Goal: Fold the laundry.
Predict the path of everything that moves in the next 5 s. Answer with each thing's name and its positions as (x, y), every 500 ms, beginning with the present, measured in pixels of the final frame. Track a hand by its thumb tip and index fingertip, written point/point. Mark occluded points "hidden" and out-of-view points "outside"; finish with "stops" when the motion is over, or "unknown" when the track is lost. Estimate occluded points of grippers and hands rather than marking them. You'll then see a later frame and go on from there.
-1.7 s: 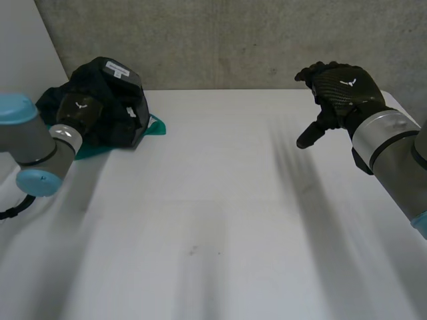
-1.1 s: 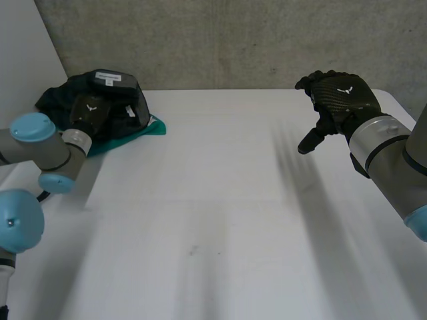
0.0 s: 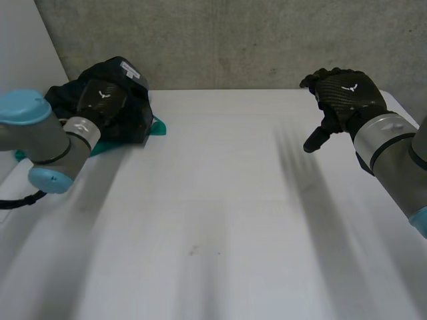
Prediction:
dark shorts: (101, 105) (101, 105) (101, 105) (101, 105) (101, 105) (122, 105) (173, 148) (222, 205) (222, 205) (211, 179) (202, 163)
left robot hand: (128, 121)/(139, 87) (133, 120)/(142, 89) (133, 121)/(142, 88) (139, 132)/(149, 104) (141, 135)/(150, 121) (157, 101)/(166, 84) (152, 125)/(170, 88) (130, 198)/(156, 141) (120, 239)/(142, 202) (106, 174)/(121, 151) (99, 123)/(109, 107)
right robot hand: (307, 149)/(301, 85) (306, 155)/(300, 93) (306, 158)/(300, 97) (307, 157)/(301, 97) (306, 159)/(300, 98) (307, 156)/(301, 95) (311, 179)/(297, 115) (309, 232)/(286, 166) (292, 303)/(268, 243) (306, 238)/(288, 197) (315, 175)/(302, 150)

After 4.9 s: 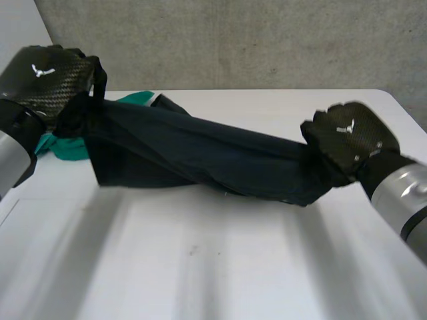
dark shorts: (200, 153) (210, 201) (210, 203) (210, 203) (206, 159) (202, 166) (202, 190) (203, 191) (203, 191) (203, 191) (208, 193)
left robot hand: (90, 110)/(100, 97) (133, 173)/(143, 147) (132, 190)/(142, 171) (130, 219)/(144, 189) (108, 145)/(119, 123) (106, 136)/(114, 118) (116, 160)/(124, 143) (116, 161)/(124, 144) (115, 161)/(123, 145) (115, 160)/(123, 143) (121, 166)/(129, 152)
right robot hand: (320, 177)/(307, 150) (292, 170)/(280, 152) (300, 197)/(276, 148) (286, 225)/(271, 187) (300, 173)/(285, 148) (295, 189)/(279, 162) (287, 211)/(272, 185) (279, 212)/(264, 180) (267, 219)/(250, 173) (278, 263)/(262, 213) (286, 242)/(270, 201)

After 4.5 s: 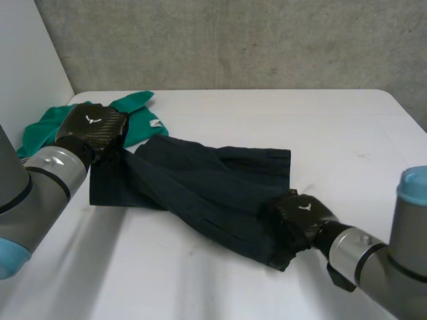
dark shorts: (203, 191) (208, 193) (214, 195) (218, 195) (218, 194) (219, 111) (202, 107) (205, 122) (204, 123) (233, 157) (250, 137)
left robot hand: (115, 160)/(123, 143) (121, 166)/(129, 152) (128, 173)/(136, 161) (132, 176)/(139, 166) (133, 176)/(140, 166) (113, 65)/(120, 55) (132, 74)/(139, 59) (176, 79)/(186, 60) (188, 61)/(199, 38) (147, 118)/(158, 100) (150, 99)/(158, 83)
right robot hand: (278, 263)/(262, 213) (286, 242)/(270, 201) (295, 222)/(279, 188) (300, 209)/(283, 176) (302, 203)/(285, 173) (332, 75)/(322, 60) (327, 83)/(317, 53) (275, 178)/(276, 129) (266, 194)/(264, 165) (331, 169)/(315, 146) (334, 99)/(321, 79)

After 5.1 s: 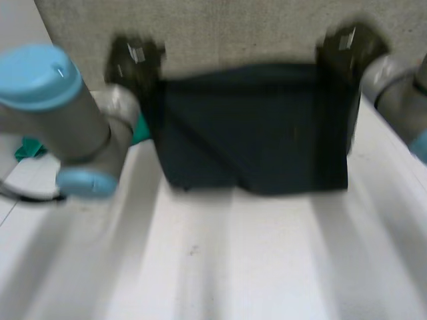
dark shorts: (252, 130) (244, 52) (249, 173) (245, 229) (242, 233) (239, 231) (236, 230) (236, 230) (236, 228) (246, 217) (255, 194)
left robot hand: (153, 90)/(161, 75) (135, 45)/(143, 30) (139, 203)/(145, 189) (153, 221)/(173, 183) (175, 193)/(197, 155) (174, 192)/(188, 169) (158, 199)/(173, 173) (137, 209)/(157, 151) (133, 308)/(155, 265) (168, 239)/(183, 210) (192, 168)/(201, 149)
right robot hand: (330, 83)/(320, 63) (327, 43)/(316, 23) (336, 210)/(318, 188) (336, 277)/(313, 253) (333, 275)/(308, 251) (333, 271)/(309, 246) (334, 268)/(310, 243) (332, 267)/(309, 241) (332, 261)/(310, 237) (334, 244)/(314, 219) (335, 197)/(320, 176)

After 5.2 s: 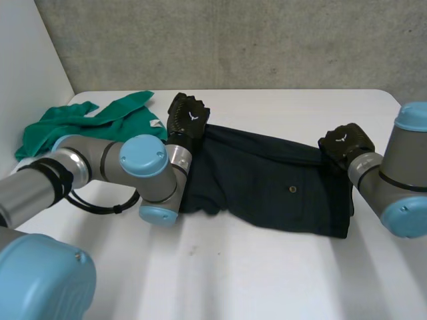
left robot hand: (199, 139)/(206, 123) (191, 103)/(205, 47) (184, 192)/(206, 129) (184, 215)/(202, 151) (182, 217)/(202, 152) (183, 221)/(204, 155) (184, 228)/(208, 161) (183, 229)/(207, 162) stops
right robot hand: (335, 170)/(323, 152) (362, 96)/(370, 30) (331, 217)/(320, 161) (338, 221)/(327, 185) (367, 229)/(348, 178) (331, 227)/(323, 189) (341, 219)/(332, 189) (333, 241)/(321, 197) (336, 229)/(326, 192) (342, 215)/(334, 186) (345, 220)/(333, 187)

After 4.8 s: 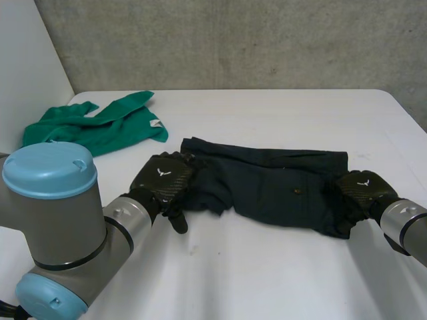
dark shorts: (260, 187) (268, 185) (279, 187) (260, 189) (244, 191) (242, 192) (242, 192) (242, 191) (242, 191) (240, 190) (238, 189)
left robot hand: (182, 231)/(206, 163) (181, 229)/(203, 161) (177, 217)/(199, 152) (206, 190)/(227, 130) (224, 177)/(243, 125) (207, 196)/(223, 148) (206, 165)/(235, 93) (204, 178)/(236, 109) (203, 180)/(235, 111) (202, 182)/(234, 113) (203, 185)/(234, 115)
right robot hand: (342, 229)/(326, 188) (350, 208)/(343, 185) (316, 152)/(300, 132) (296, 159)/(279, 125) (280, 173)/(264, 129) (283, 197)/(272, 156) (284, 209)/(269, 145) (266, 224)/(253, 176) (276, 219)/(270, 167) (279, 213)/(274, 170) (279, 208)/(273, 178)

